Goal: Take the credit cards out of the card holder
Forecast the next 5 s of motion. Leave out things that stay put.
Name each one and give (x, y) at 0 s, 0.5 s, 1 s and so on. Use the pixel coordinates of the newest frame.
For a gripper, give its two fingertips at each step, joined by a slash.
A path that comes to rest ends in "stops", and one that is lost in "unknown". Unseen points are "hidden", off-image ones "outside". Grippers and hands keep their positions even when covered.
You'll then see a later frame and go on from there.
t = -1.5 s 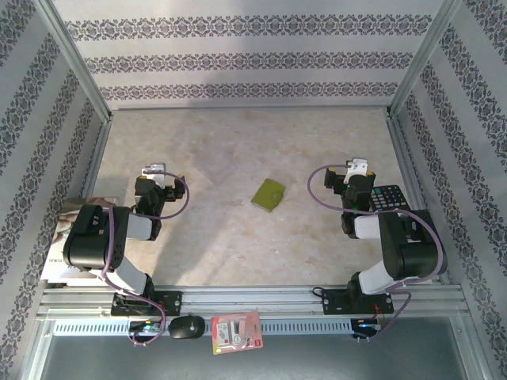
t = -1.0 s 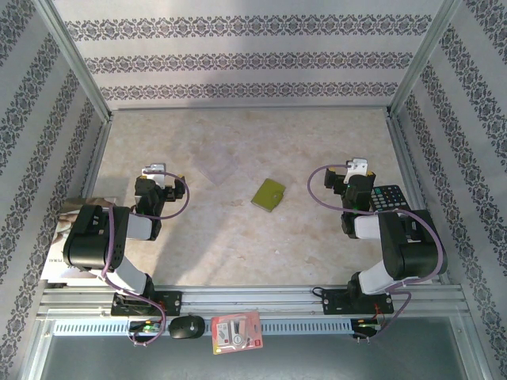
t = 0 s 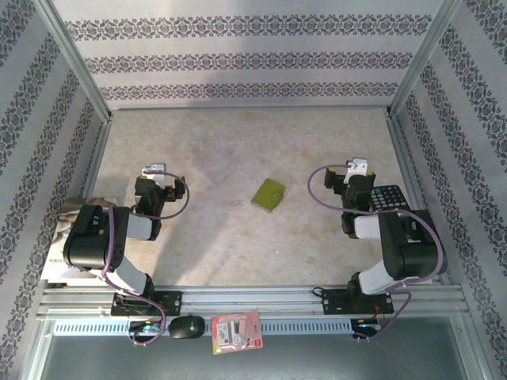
clear acrylic card stand: (215, 162) (215, 162) (215, 162) (215, 162) (215, 162) (222, 169) (231, 178) (238, 184) stops
robot's left gripper: (153, 173)/(180, 174) (144, 163)/(173, 162) (135, 167)/(152, 149) (168, 148)/(181, 135) (195, 142)/(213, 137) (212, 140)/(228, 139) (242, 152)/(255, 153) (238, 145)/(258, 144) (211, 167)/(234, 163) (205, 173)/(228, 168) (204, 176)/(228, 171)
robot's right gripper: (334, 165)/(362, 169) (337, 169)/(364, 173) (358, 142)/(383, 157) (315, 151)/(334, 164) (298, 160)/(317, 171) (298, 163)/(317, 173) (299, 161)/(318, 171) (294, 165)/(314, 174) (269, 188)/(286, 195) (274, 182)/(287, 189) (274, 186)/(283, 192)

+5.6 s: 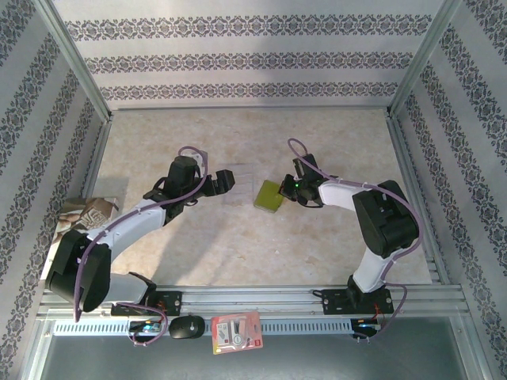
green card holder: (270, 196) (281, 192) (262, 182) (246, 179) (243, 180) (234, 180) stops
robot's left gripper: (211, 179)/(233, 175) (229, 177)/(245, 175) (243, 174)/(249, 176) (246, 173)/(248, 174) (243, 172)/(245, 172) (235, 174)/(237, 173) stops
robot's right gripper: (280, 188)/(280, 188) (295, 179)/(295, 179) (270, 167)/(270, 167) (255, 163)/(255, 163) (256, 160)/(265, 160) (237, 176)/(248, 173) (235, 176)/(244, 173) (236, 174)/(244, 172) (235, 175)/(244, 173) (239, 175)/(242, 174) (243, 174)/(243, 174)

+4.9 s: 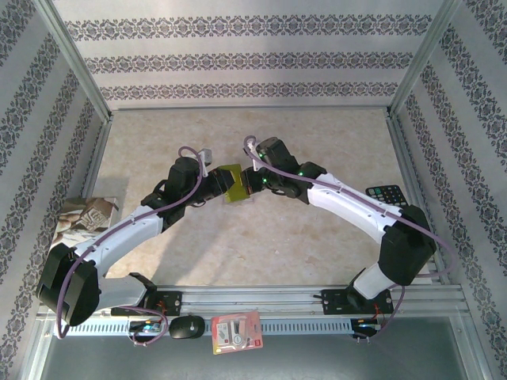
green card holder: (234, 183) (238, 180) (237, 179) (238, 177) (241, 180) (252, 193) (251, 208) (249, 223) (246, 228) stops
robot's left gripper: (234, 177)/(236, 176) (238, 175)/(240, 174) (237, 174)/(238, 173) (239, 171)/(240, 171) (238, 172)/(239, 171) (222, 180)/(230, 176) (210, 186)/(220, 182) (193, 182)/(202, 178) (197, 188)/(205, 184) (200, 192)/(208, 188) (212, 203)/(220, 200)
robot's right gripper: (241, 174)/(241, 174) (264, 174)/(265, 174) (258, 168)/(268, 168) (241, 174)/(250, 173) (245, 173)/(247, 173) (265, 191)/(266, 191) (263, 212)/(264, 211) (241, 224)/(245, 221) (232, 226)/(233, 226) (233, 222)/(233, 222) (250, 217)/(251, 217)

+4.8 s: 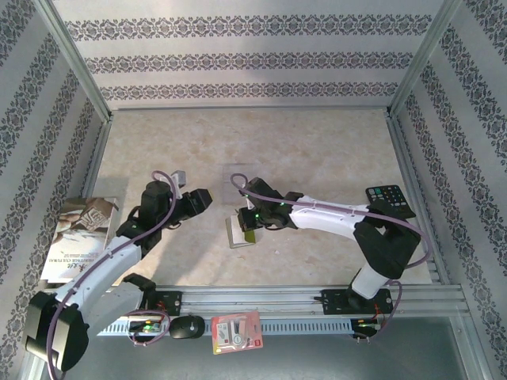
robot's left gripper: (206, 197)/(213, 194) (219, 212)/(226, 210) (236, 217)/(240, 216) (250, 220)/(250, 220) (269, 222)/(269, 221) (272, 224)/(273, 224) (273, 223)/(274, 223) (271, 215)/(274, 214) (235, 217)/(243, 217) (223, 230)/(230, 229) (233, 225)/(239, 225)
robot's right gripper: (239, 219)/(239, 219) (271, 223)/(271, 223) (271, 222)/(271, 222) (269, 221)/(274, 221) (281, 204)/(290, 205) (271, 222)/(271, 222) (267, 229)/(267, 229) stops

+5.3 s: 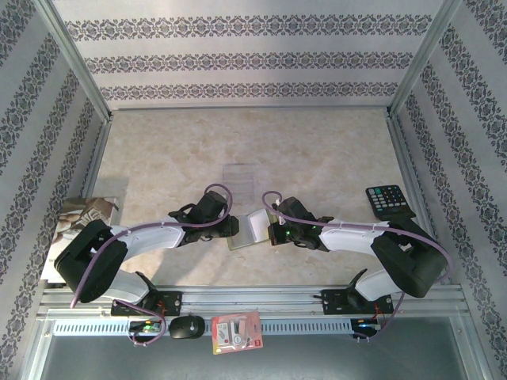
robot's left gripper: (233, 226)/(239, 226) (233, 226)/(239, 226) (235, 226)/(241, 225) (249, 224)/(255, 224) (255, 225)/(261, 224) (255, 225)/(261, 224) (255, 224)/(262, 223) (241, 215)/(249, 215) (229, 233)/(236, 233) (236, 232)/(242, 232) (236, 231)/(242, 230)
robot's right gripper: (268, 230)/(268, 230) (267, 229)/(267, 229) (267, 229)/(267, 229) (266, 229)/(266, 229) (268, 226)/(275, 225) (258, 238)/(268, 234) (255, 236)/(265, 232) (256, 233)/(264, 230) stops

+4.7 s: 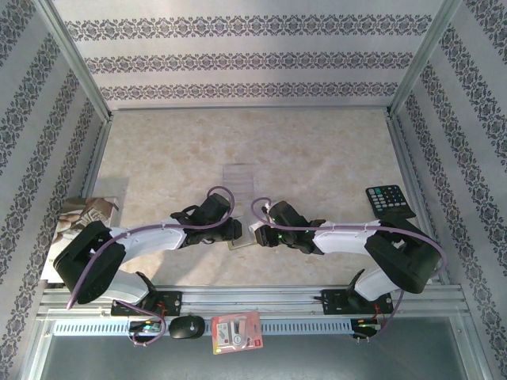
robot's left gripper: (236, 231)/(242, 230) (235, 231)/(242, 231) (238, 230)/(245, 230) (249, 227)/(256, 227) (266, 222)/(273, 222) (269, 224)/(276, 224) (251, 215)/(262, 214) (204, 204)/(220, 201) (185, 212)/(201, 206) (186, 216)/(202, 211) (199, 218)/(211, 214)
robot's right gripper: (255, 232)/(264, 229) (255, 232)/(263, 229) (255, 231)/(263, 229) (256, 231)/(269, 228) (274, 219)/(289, 218) (272, 233)/(281, 231) (272, 226)/(275, 225) (252, 224)/(265, 218) (239, 234)/(252, 226) (237, 235)/(248, 228) (242, 227)/(243, 227)

